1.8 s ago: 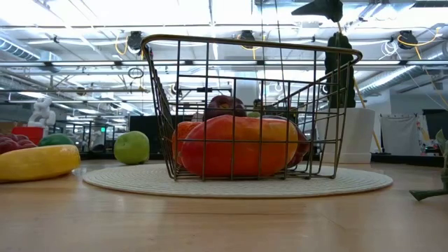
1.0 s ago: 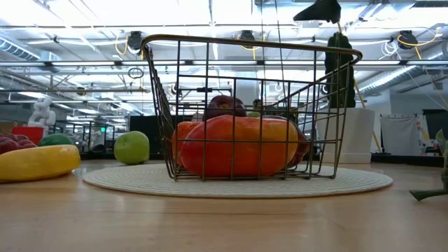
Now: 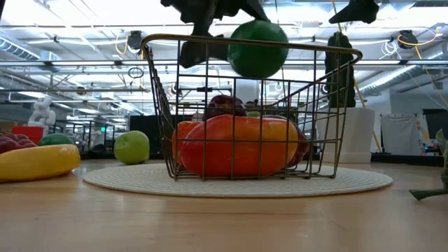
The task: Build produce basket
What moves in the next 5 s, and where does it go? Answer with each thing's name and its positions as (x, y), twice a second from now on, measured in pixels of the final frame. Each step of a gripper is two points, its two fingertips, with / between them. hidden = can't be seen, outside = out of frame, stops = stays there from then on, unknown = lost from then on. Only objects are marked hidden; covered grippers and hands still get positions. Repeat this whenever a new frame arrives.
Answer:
dark green avocado: (258, 49) (253, 90) (282, 100) (295, 104) stops
robot's left gripper: (247, 62)/(265, 24) (234, 72)/(253, 28) (227, 21)/outside outside outside outside outside outside outside outside outside
robot's right gripper: outside/(330, 20) outside/(332, 20) outside/(334, 16) outside outside outside outside outside outside outside outside

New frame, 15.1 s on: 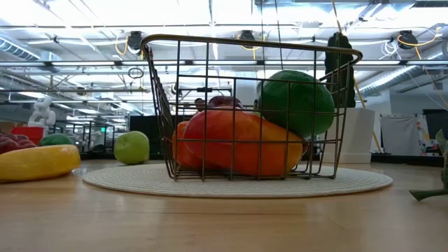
bright red apple: hidden hidden hidden hidden hidden (227, 61) (217, 88) (230, 90) stops
robot's left gripper: outside outside outside outside outside outside outside outside (153, 18)/(155, 9) (128, 53)/(137, 46) (135, 106)/(150, 101)
robot's right gripper: outside outside outside outside (229, 1)/(229, 2) (236, 5)/(238, 10) outside/(243, 17) outside outside/(292, 16) (291, 12)/(293, 24) (291, 30)/(295, 41)

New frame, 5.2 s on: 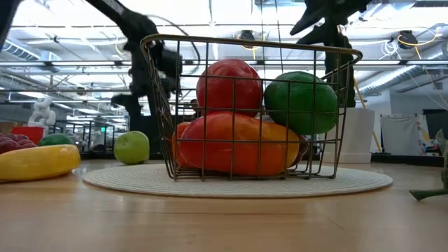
light green pear: (132, 148) (132, 148) (132, 148) (132, 148) (132, 148) (133, 148) (137, 147) (141, 146) (149, 147) (158, 148) (167, 148)
robot's left gripper: (140, 126)/(156, 122) (141, 153)/(156, 150) (143, 155)/(158, 155) (143, 155)/(158, 155) (142, 159)/(157, 159) (151, 160)/(158, 160) (151, 167)/(151, 167) (167, 143)/(167, 143) (173, 105)/(173, 105) (172, 109)/(176, 106) (171, 141)/(183, 138)
robot's right gripper: (292, 34)/(296, 44) (292, 38)/(296, 47) (293, 40)/(297, 49) (293, 40)/(297, 49) (293, 40)/(297, 49) (293, 40)/(297, 49) (293, 40)/(297, 49) (293, 40)/(297, 49) (294, 41)/(298, 51) (298, 40)/(302, 50) (300, 42)/(304, 52)

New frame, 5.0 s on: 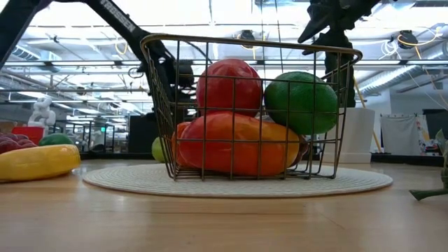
light green pear: (167, 148) (157, 148) (146, 148) (136, 148) (139, 148) (137, 148) (135, 148) (136, 148) (138, 148) (141, 147) (145, 148)
robot's left gripper: (171, 141)/(183, 138) (158, 144)/(167, 143) (155, 133)/(164, 132) (155, 147)/(168, 147) (150, 160)/(162, 160) (154, 160)/(160, 160) (156, 160)/(159, 160) (162, 160)/(163, 160) (167, 143)/(167, 143) (166, 139)/(166, 139) (168, 132)/(168, 132)
robot's right gripper: (300, 42)/(304, 52) (299, 47)/(304, 57) (296, 58)/(301, 66) (295, 58)/(300, 66) (295, 58)/(300, 66) (295, 58)/(300, 66) (296, 58)/(300, 66) (296, 58)/(300, 66) (296, 58)/(300, 66) (296, 58)/(300, 66) (277, 62)/(282, 70)

